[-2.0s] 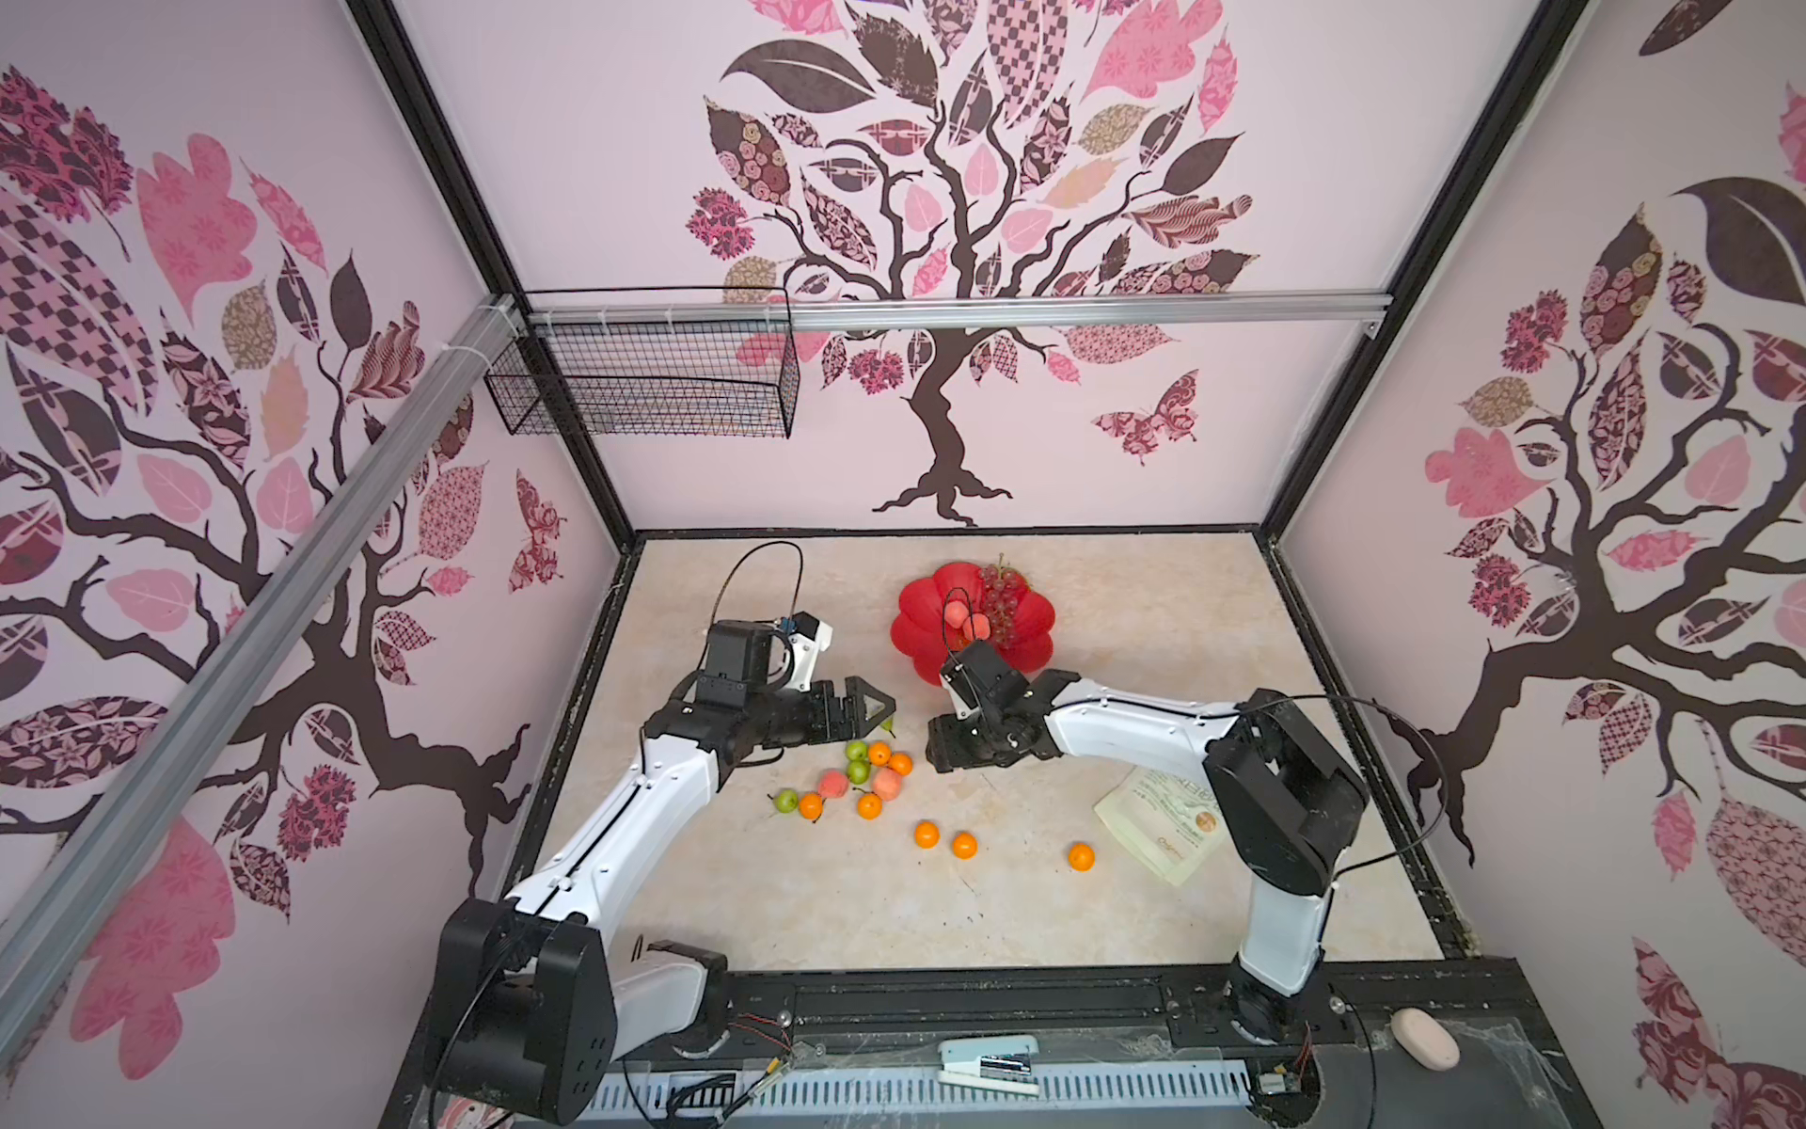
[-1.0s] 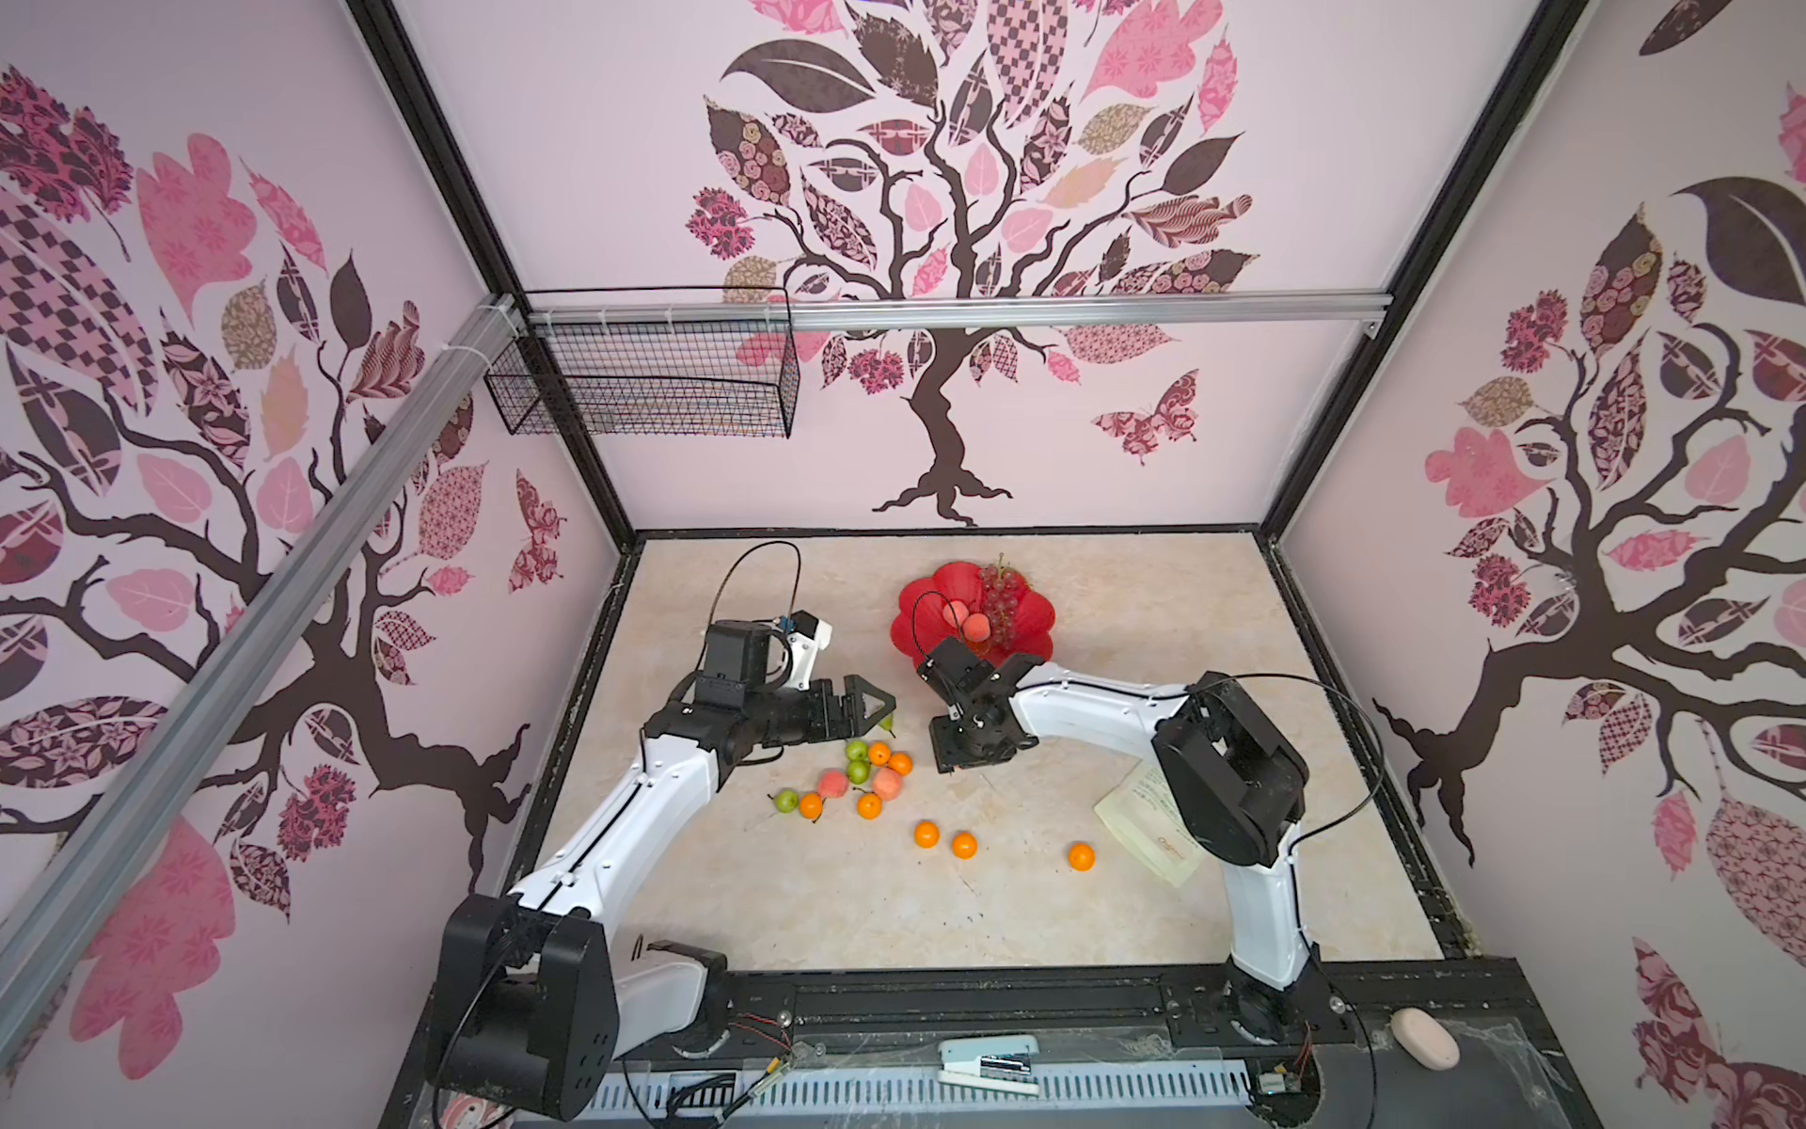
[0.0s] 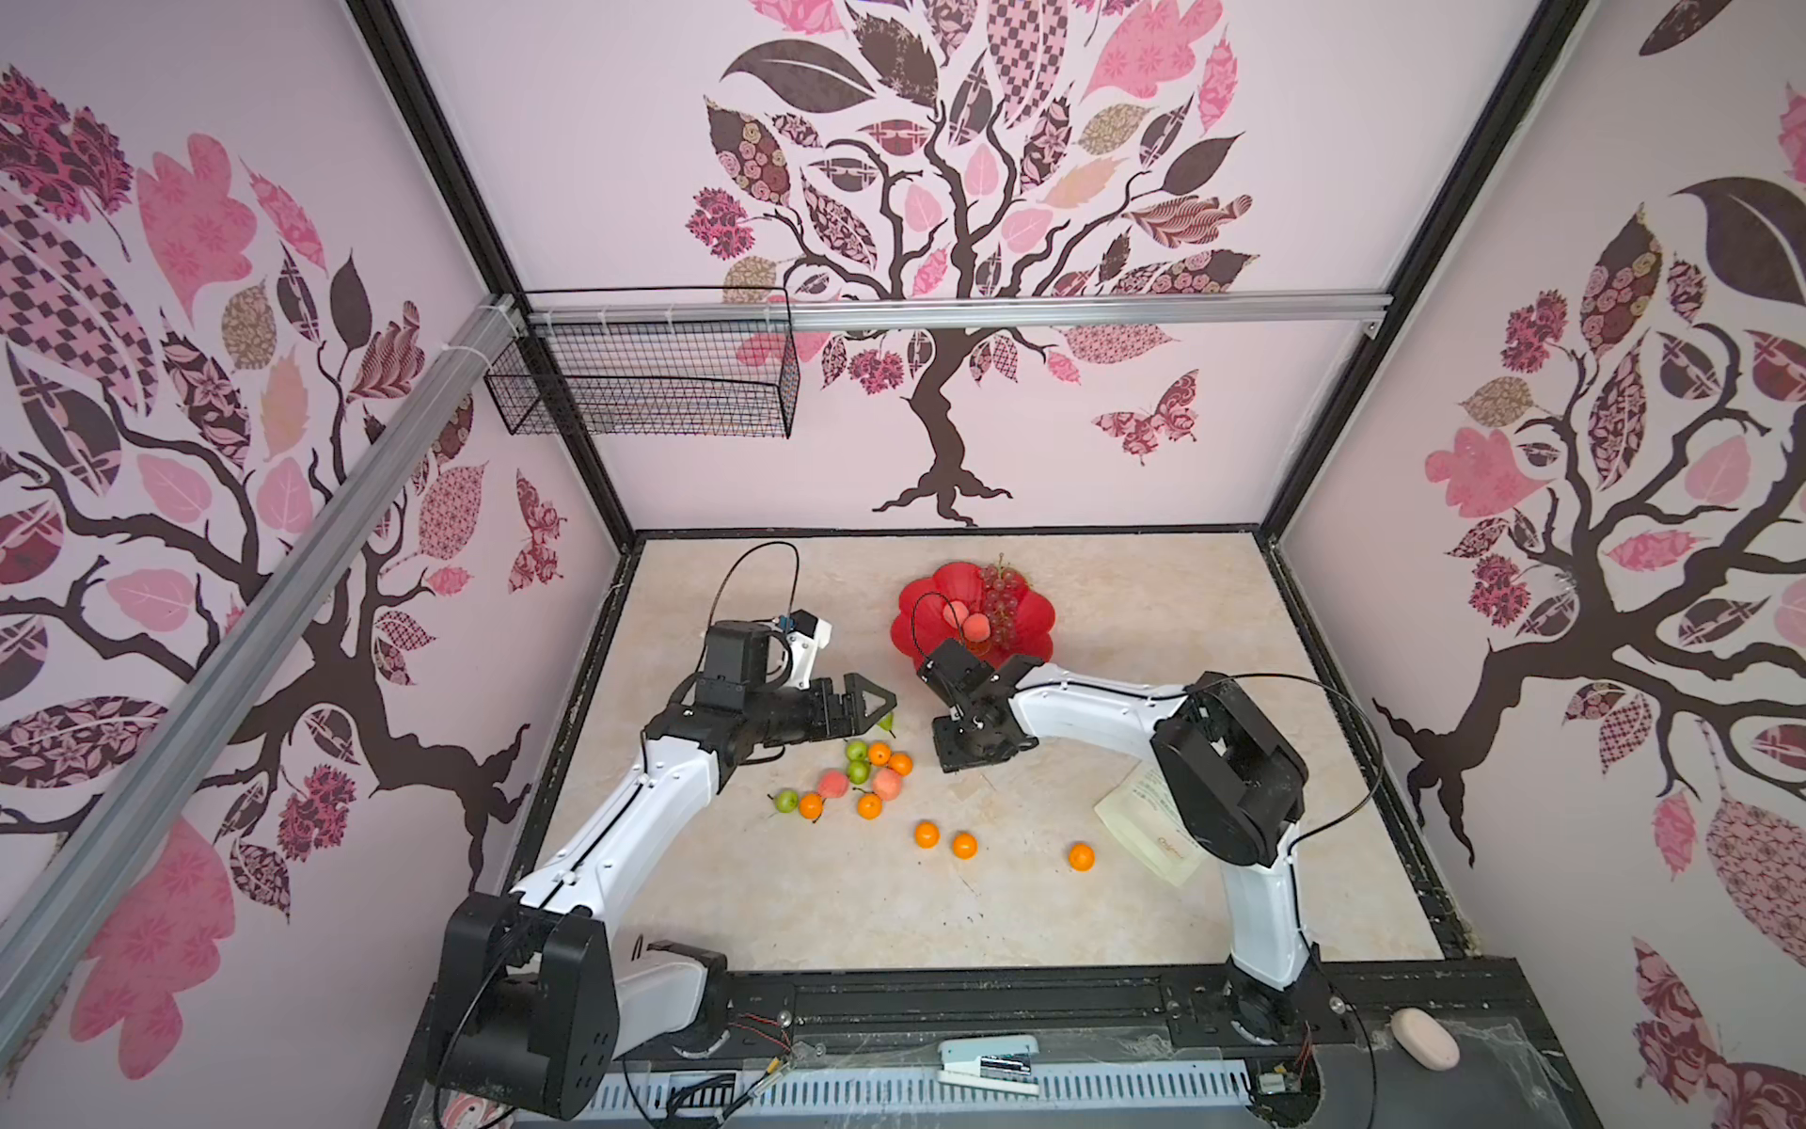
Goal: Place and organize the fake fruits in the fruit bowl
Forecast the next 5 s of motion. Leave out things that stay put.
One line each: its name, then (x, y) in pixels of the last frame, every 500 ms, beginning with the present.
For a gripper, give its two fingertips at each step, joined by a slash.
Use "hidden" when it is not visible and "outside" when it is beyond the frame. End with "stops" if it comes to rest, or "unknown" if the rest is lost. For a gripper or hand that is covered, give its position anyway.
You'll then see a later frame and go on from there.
robot's left gripper: (845, 710)/(893, 701) (859, 713)/(907, 708) (881, 692)/(929, 689) (895, 641)/(943, 632) (869, 610)/(915, 589) (872, 602)/(916, 576) (892, 605)/(931, 577) (891, 606)/(930, 578) (879, 587)/(924, 568) (858, 638)/(913, 622) (801, 722)/(864, 710)
robot's right gripper: (945, 760)/(973, 755) (964, 762)/(990, 758) (999, 679)/(1026, 679) (981, 627)/(1006, 628) (969, 600)/(993, 602) (965, 590)/(988, 593) (958, 592)/(985, 596) (957, 589)/(987, 594) (981, 599)/(1013, 605) (975, 688)/(1009, 691) (918, 745)/(953, 749)

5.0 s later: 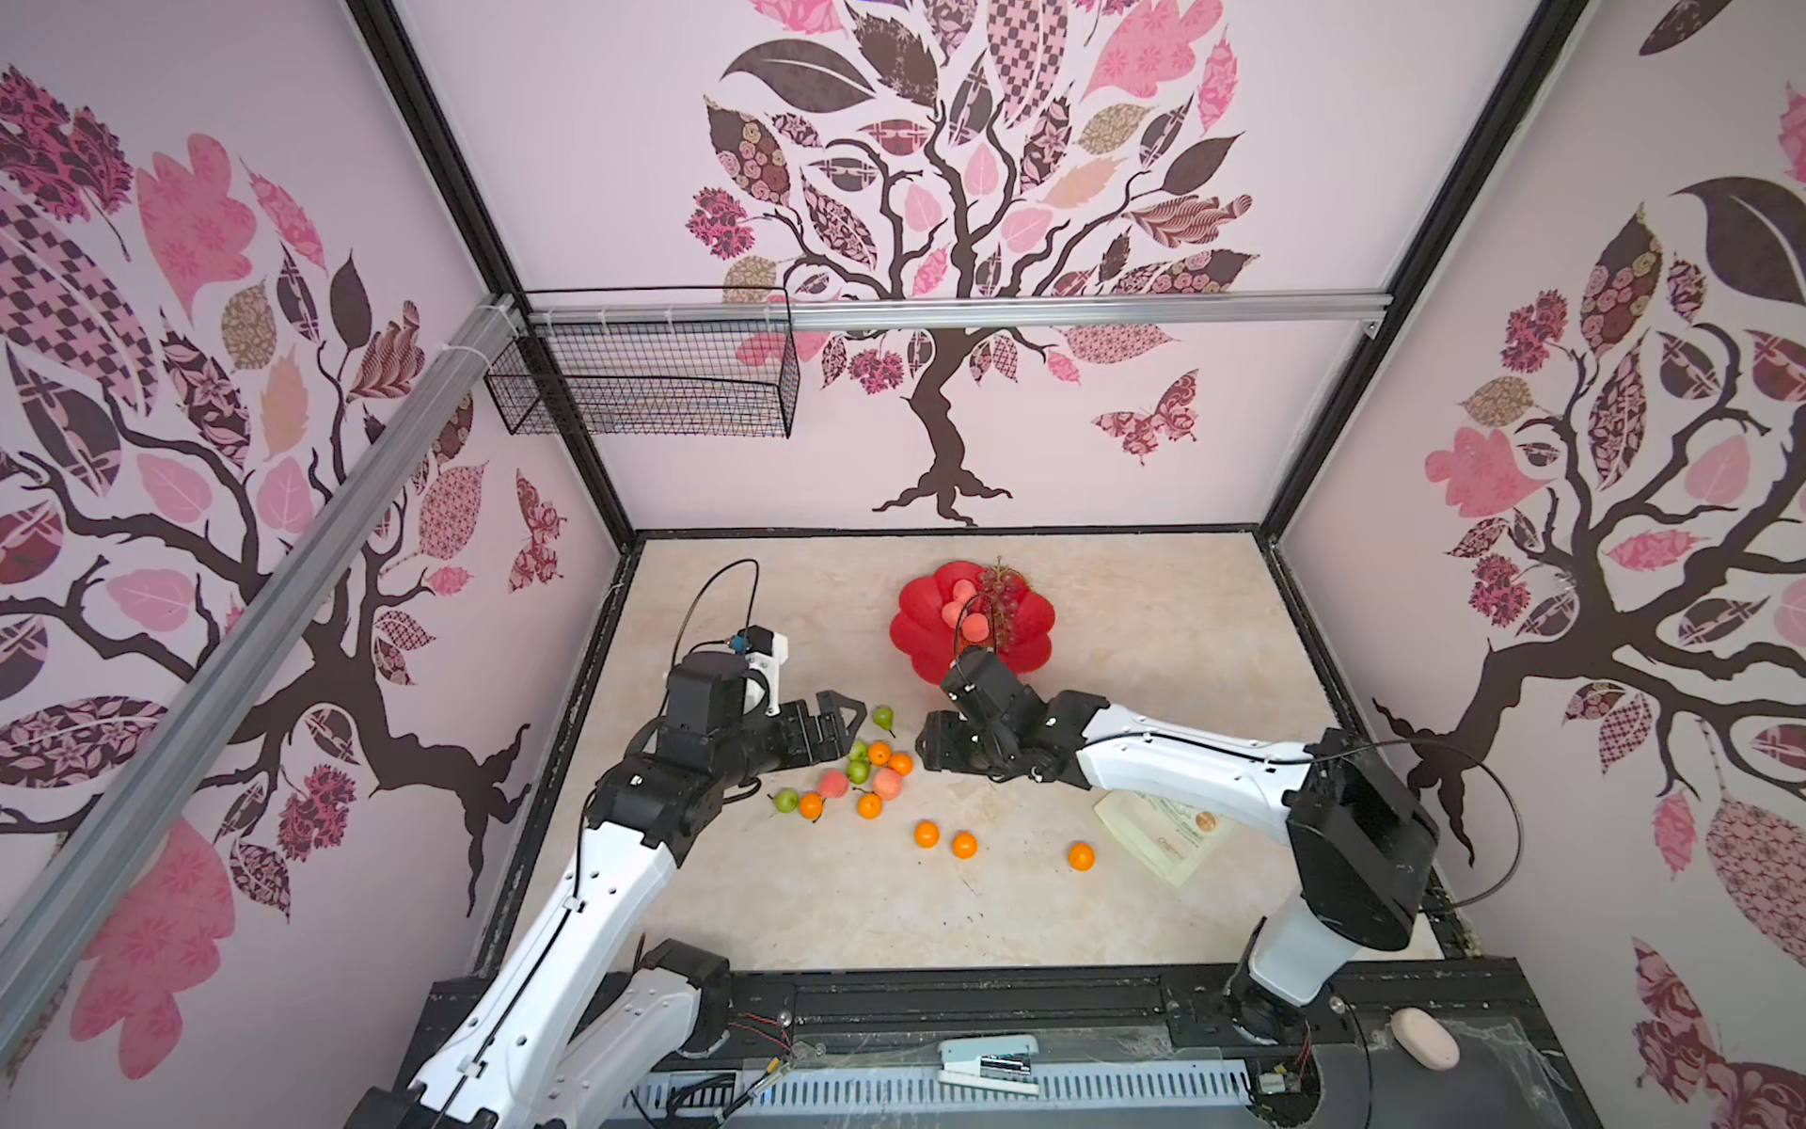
robot's left gripper: (802, 722)/(864, 710) (776, 736)/(834, 712) (775, 735)/(832, 710) (778, 735)/(834, 710) (779, 732)/(834, 708) (779, 733)/(834, 709) (788, 730)/(841, 708) (826, 704)/(882, 689) (865, 637)/(922, 624) (870, 610)/(924, 599) (849, 602)/(898, 584)
robot's right gripper: (918, 745)/(953, 749) (886, 774)/(922, 786) (869, 771)/(905, 787) (870, 777)/(904, 792) (873, 779)/(901, 792) (882, 783)/(909, 794) (896, 751)/(922, 762) (984, 685)/(1007, 699) (981, 662)/(1005, 674) (942, 637)/(965, 649) (937, 621)/(960, 634)

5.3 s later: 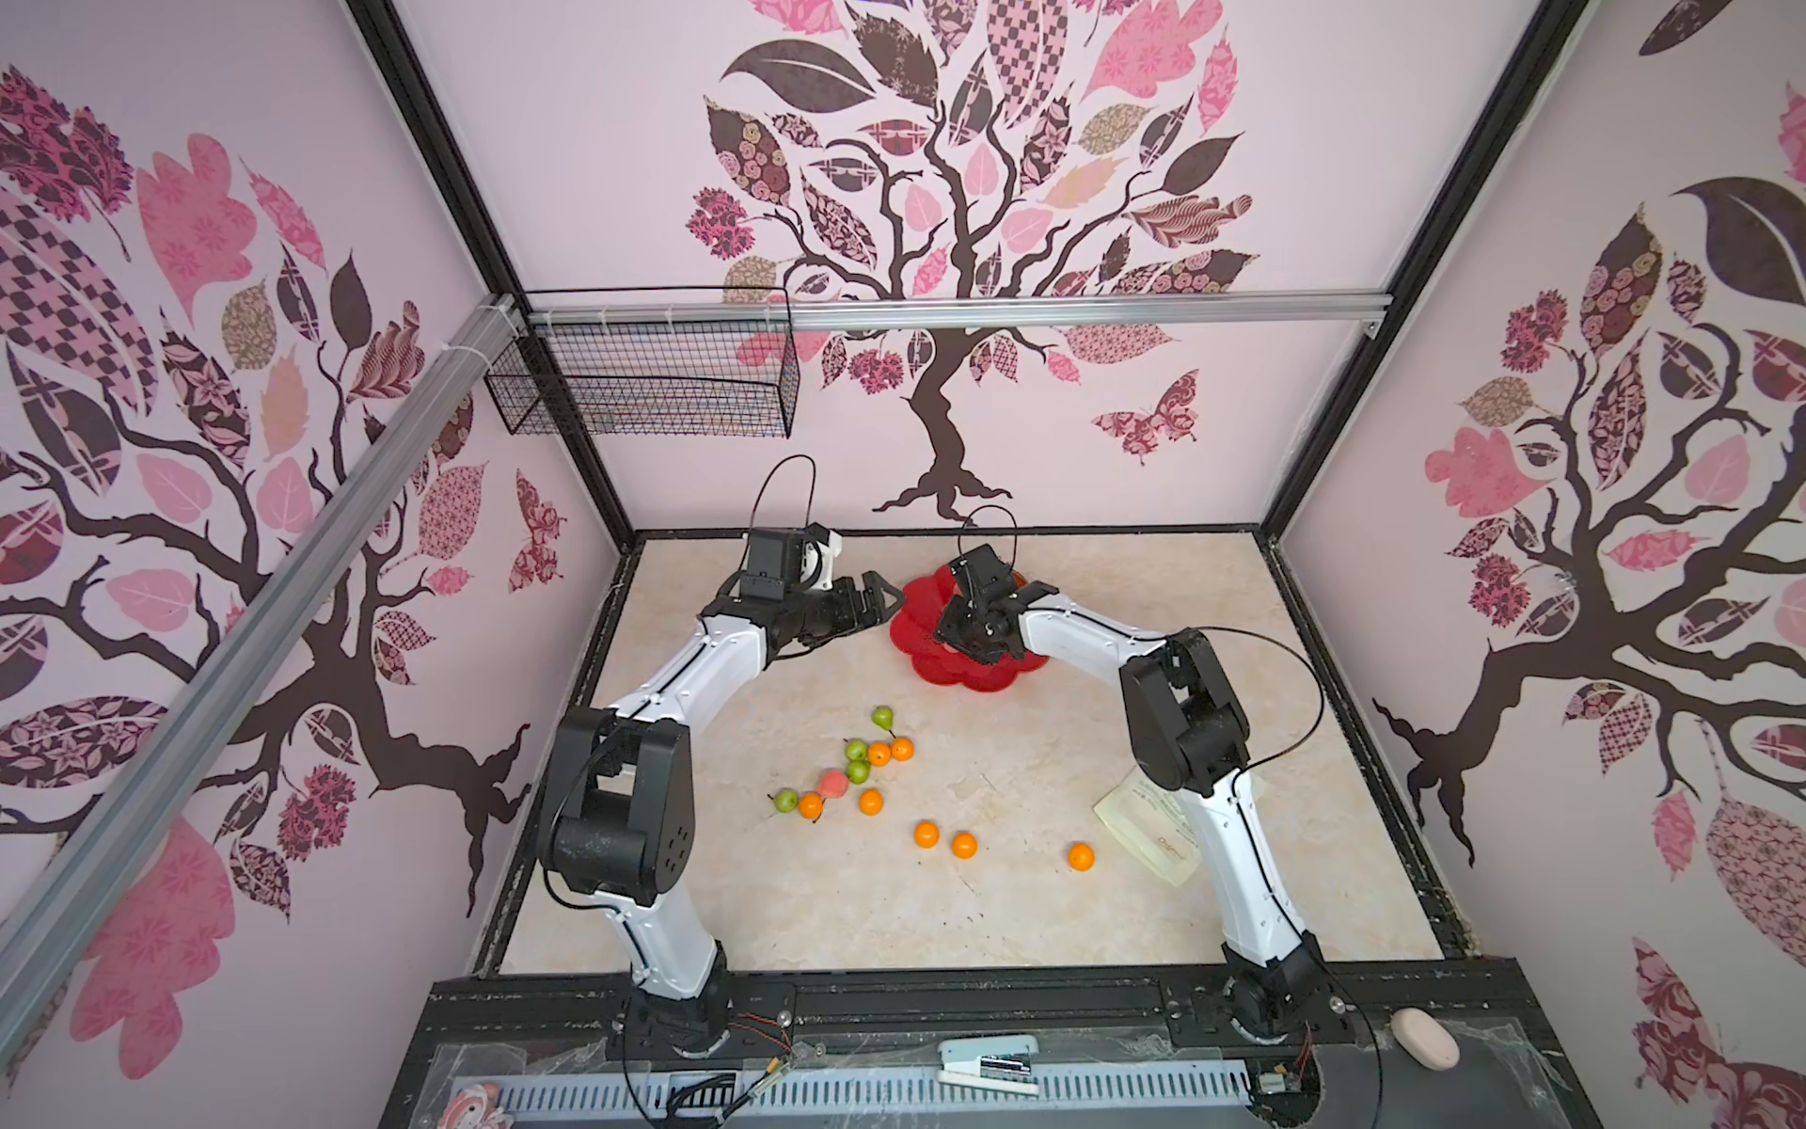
robot's left gripper: (853, 616)/(901, 597) (855, 620)/(902, 600) (837, 613)/(891, 595) (818, 695)/(878, 671) (777, 773)/(838, 739) (737, 788)/(789, 737) (726, 786)/(774, 733) (733, 784)/(780, 732) stops
robot's right gripper: (940, 629)/(963, 643) (937, 619)/(965, 634) (961, 617)/(993, 630) (937, 685)/(971, 688) (890, 752)/(923, 754) (832, 774)/(865, 777) (819, 789)/(853, 794) stops

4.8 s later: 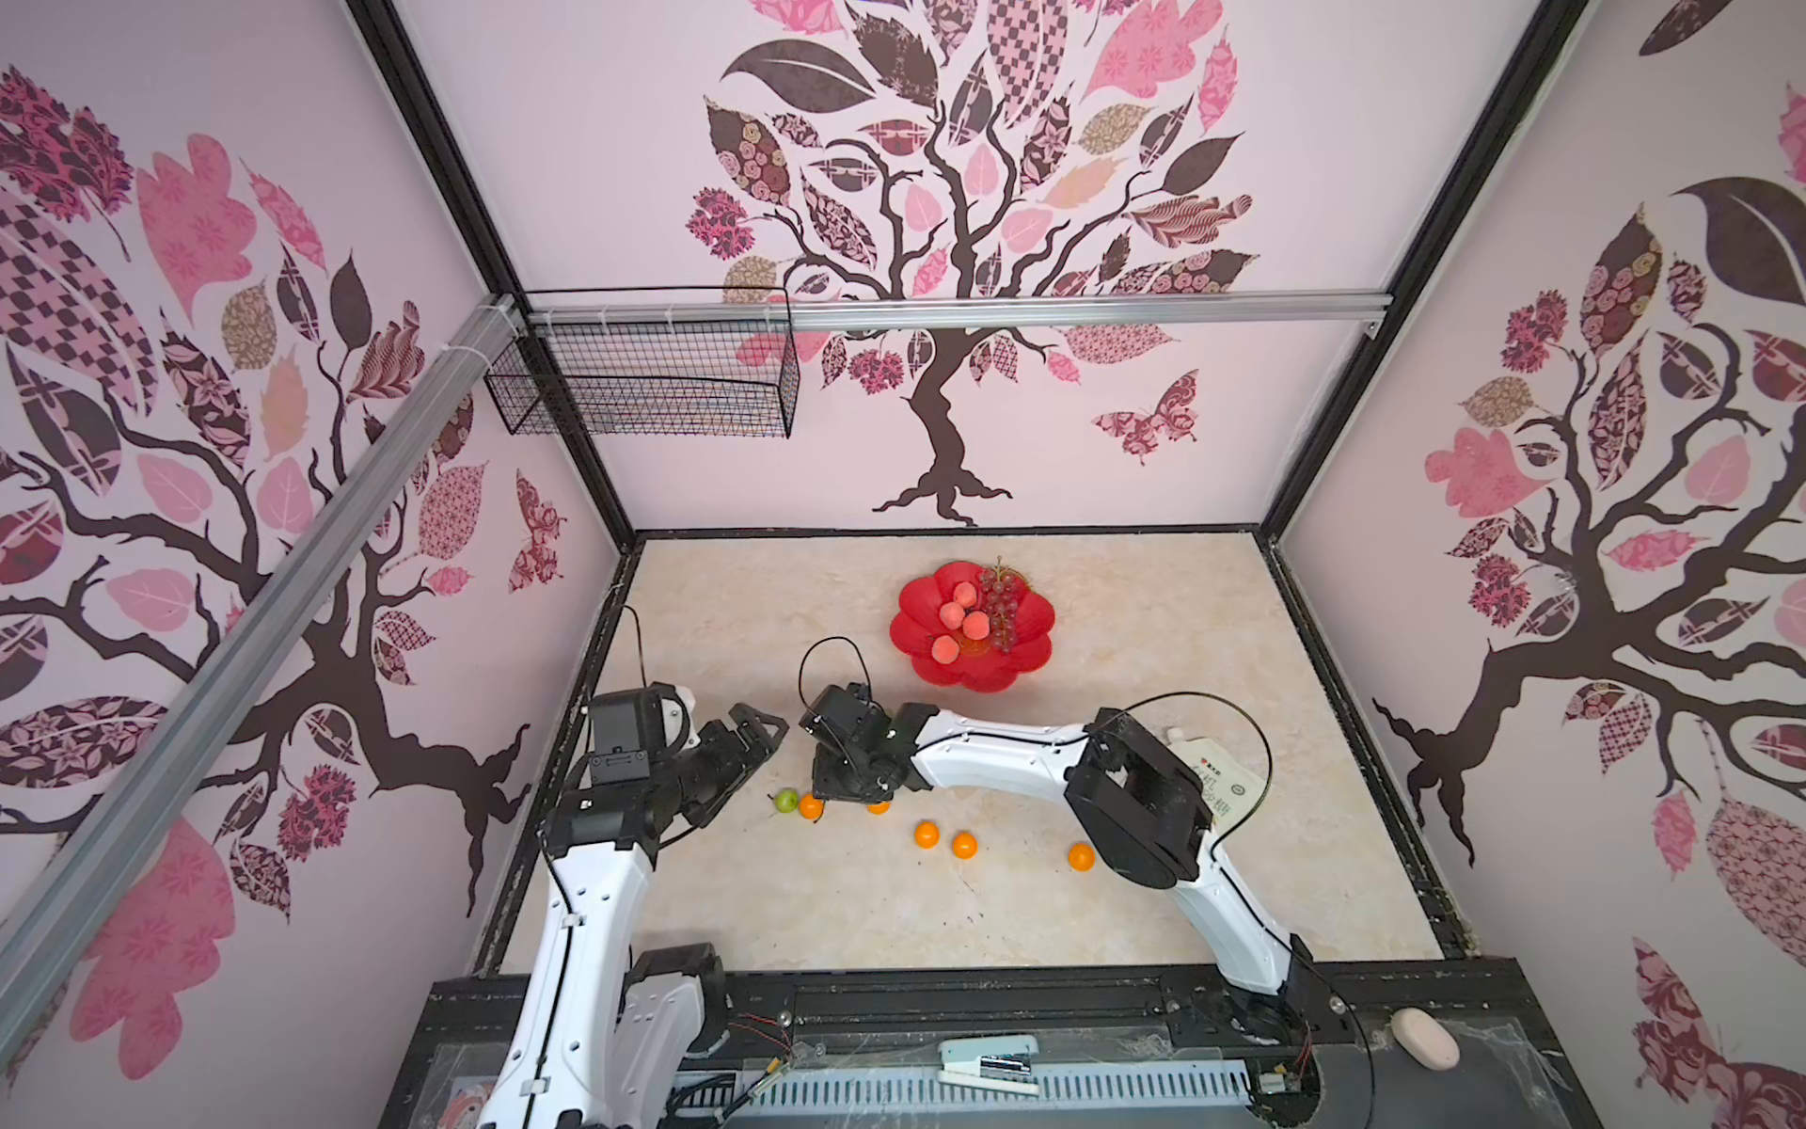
robot's left gripper: (740, 776)/(785, 727) (743, 773)/(789, 726) (774, 768)/(824, 729) (830, 724)/(887, 697) (854, 656)/(913, 634) (829, 623)/(883, 599) (847, 640)/(898, 617) (850, 640)/(900, 617) (850, 639)/(900, 618) (863, 624)/(920, 611) (857, 713)/(919, 705)
robot's right gripper: (817, 782)/(845, 785) (827, 766)/(854, 769) (863, 741)/(890, 746) (953, 681)/(977, 691) (956, 623)/(979, 632) (921, 597)/(946, 604) (917, 616)/(941, 622) (916, 616)/(944, 622) (918, 605)/(946, 611) (951, 596)/(982, 602) (1002, 685)/(1036, 688)

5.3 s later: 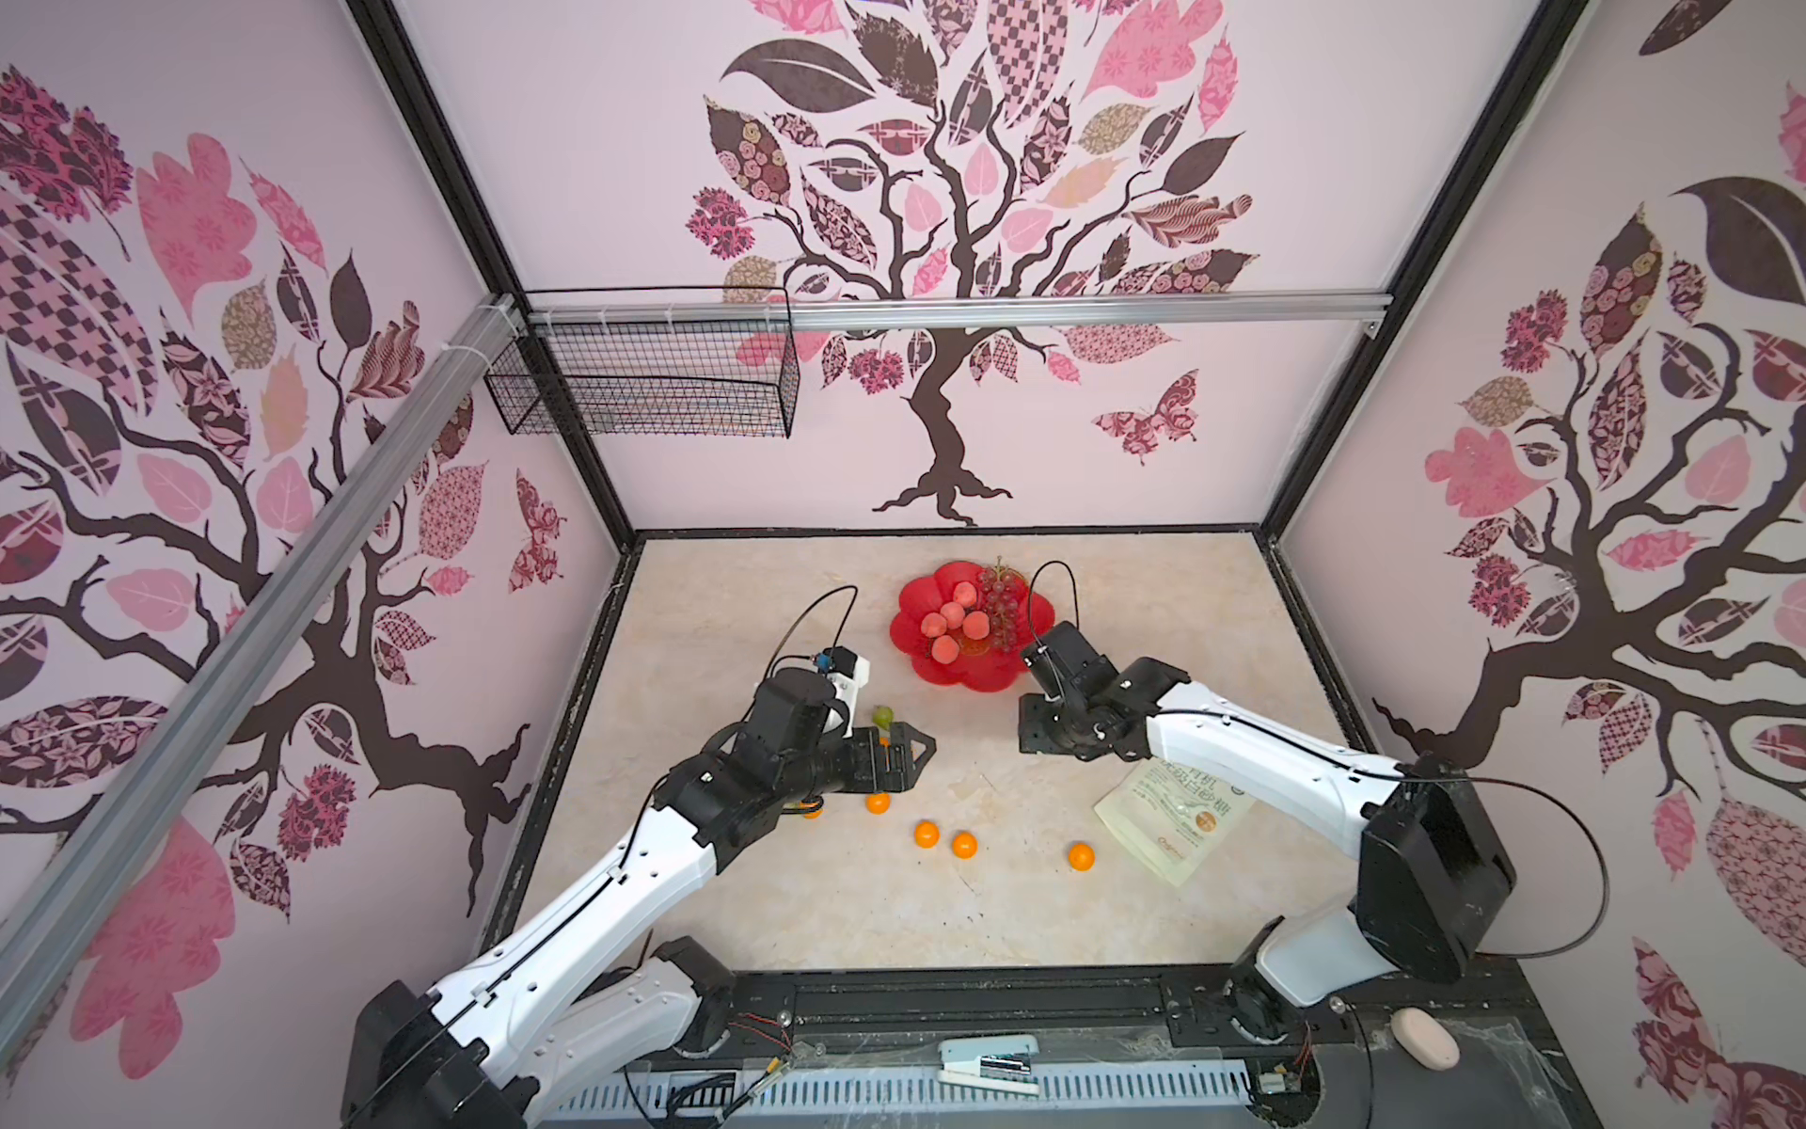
robot's left gripper: (871, 748)/(933, 747) (938, 799)/(1001, 817) (950, 808)/(1011, 826) (952, 806)/(1014, 822) (952, 805)/(1014, 822) (953, 805)/(1014, 822) (932, 784)/(994, 793) (908, 724)/(968, 720) (896, 666)/(952, 655) (892, 639)/(943, 625) (899, 632)/(946, 617)
robot's right gripper: (1019, 731)/(1054, 733) (1062, 817)/(1098, 818) (1067, 854)/(1104, 856) (1067, 861)/(1101, 862) (1070, 865)/(1100, 866) (1075, 863)/(1100, 864) (1070, 818)/(1092, 820) (1050, 731)/(1072, 734) (1003, 676)/(1024, 677) (985, 655)/(1004, 657) (983, 651)/(1002, 652)

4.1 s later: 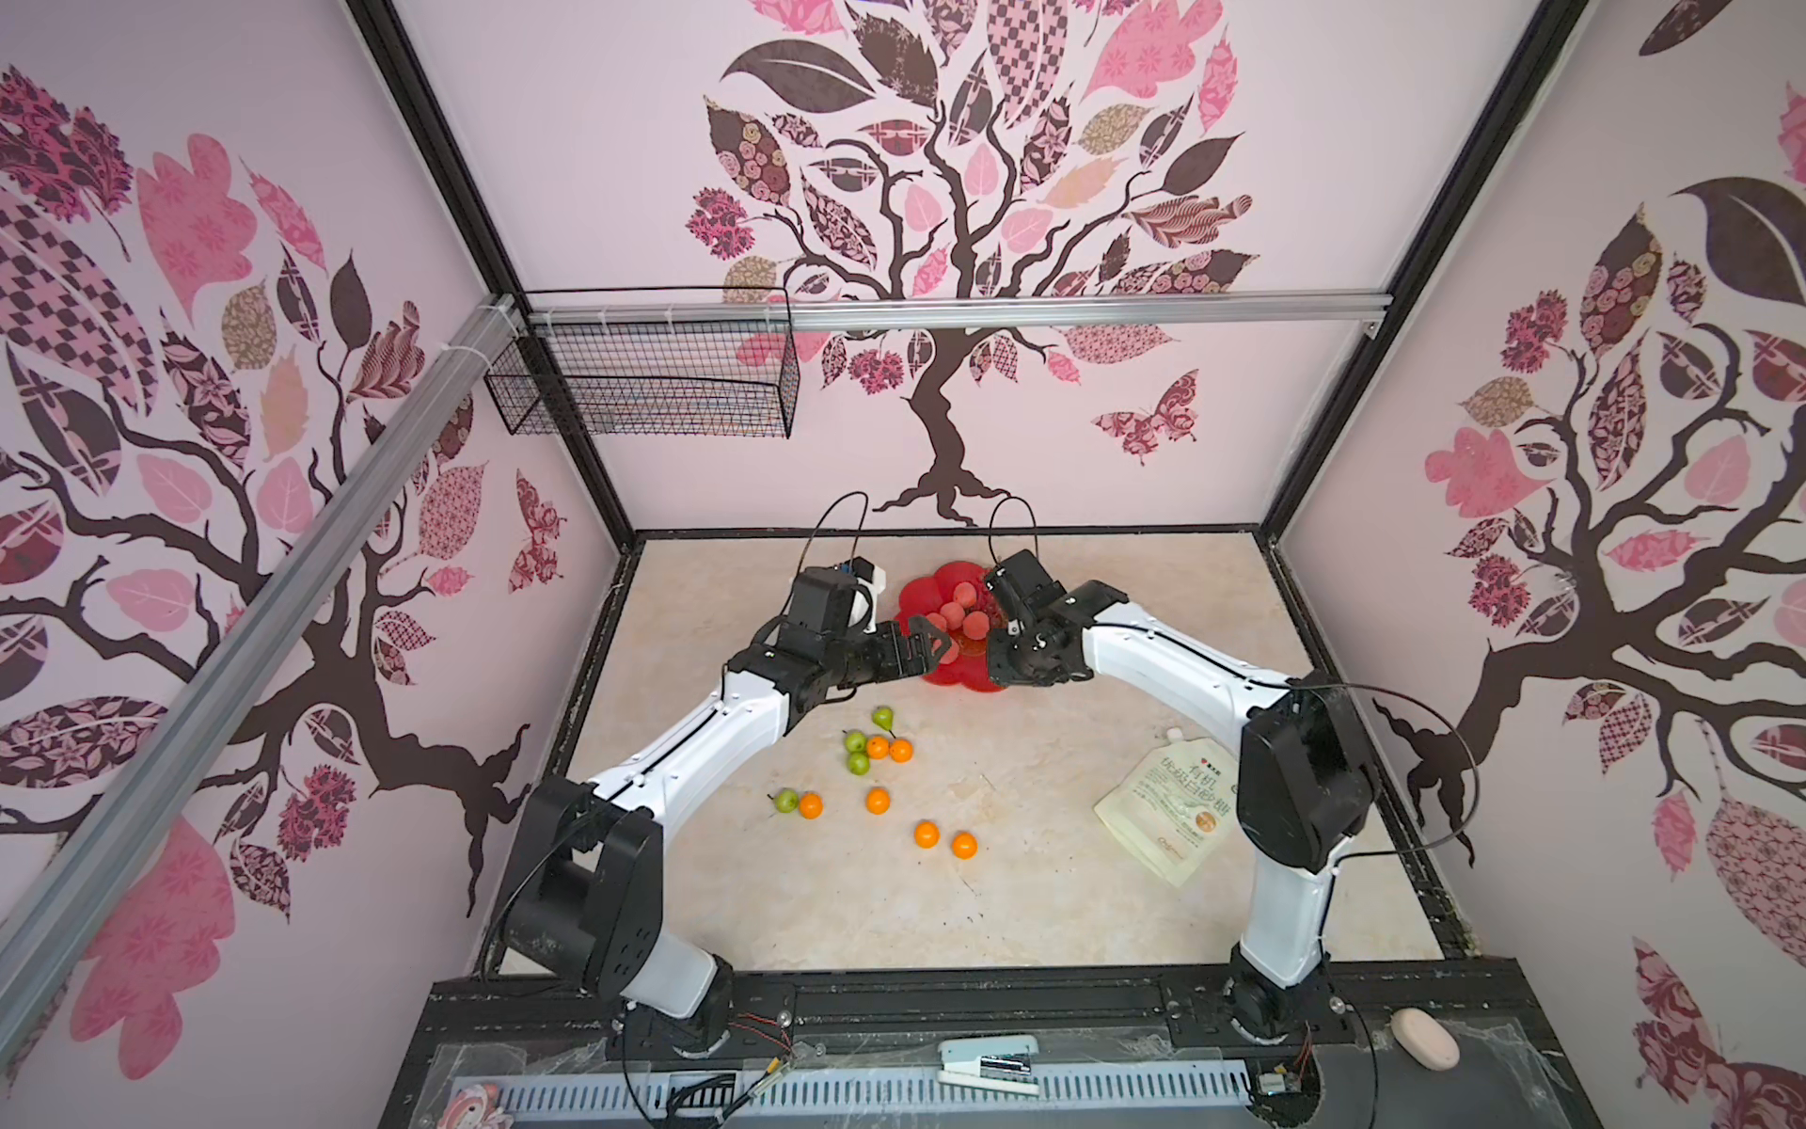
robot's left gripper: (892, 654)/(947, 641) (893, 638)/(943, 624) (900, 636)/(947, 620) (903, 643)/(948, 625) (902, 646)/(947, 627) (889, 642)/(939, 626) (877, 677)/(937, 672) (855, 757)/(916, 758) (852, 821)/(916, 821) (841, 827)/(904, 824) (840, 829)/(903, 825)
robot's right gripper: (998, 670)/(1019, 671) (983, 653)/(1002, 654) (984, 652)/(1003, 653) (985, 658)/(1005, 659) (984, 659)/(1010, 660) (981, 645)/(1010, 645) (997, 654)/(1029, 656) (976, 787)/(1008, 782) (965, 838)/(997, 833) (958, 848)/(991, 843) (946, 848)/(979, 843)

